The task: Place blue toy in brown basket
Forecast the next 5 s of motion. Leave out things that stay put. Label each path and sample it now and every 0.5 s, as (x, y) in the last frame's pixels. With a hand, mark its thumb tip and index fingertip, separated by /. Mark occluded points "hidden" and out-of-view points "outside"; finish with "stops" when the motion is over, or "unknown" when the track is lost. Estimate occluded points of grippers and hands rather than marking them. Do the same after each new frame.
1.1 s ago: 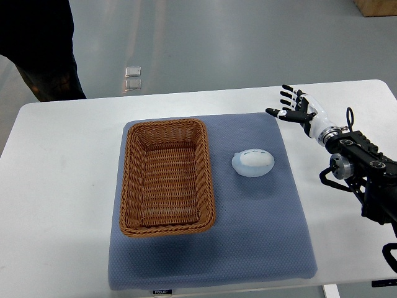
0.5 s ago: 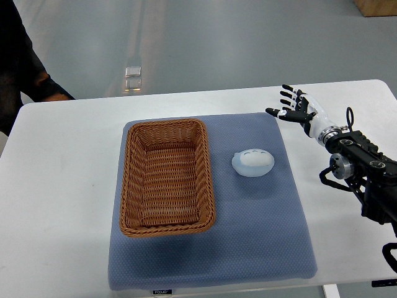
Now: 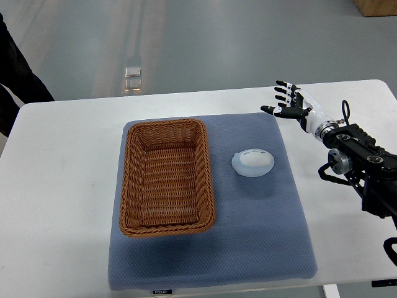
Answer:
light blue plush toy: (253, 163) (253, 163) (253, 163) (253, 163) (253, 163) (253, 163) (250, 146) (230, 126) (169, 136) (160, 171) (168, 187)
five-fingered robot hand: (261, 108)/(277, 82) (246, 108)/(253, 75) (235, 121)/(223, 85) (241, 147)/(211, 114) (261, 162)/(228, 131) (265, 177)/(232, 148) (255, 157)/(231, 134) (231, 132)/(217, 114) (175, 140)/(153, 119) (181, 141)/(149, 105) (219, 99)/(218, 60)

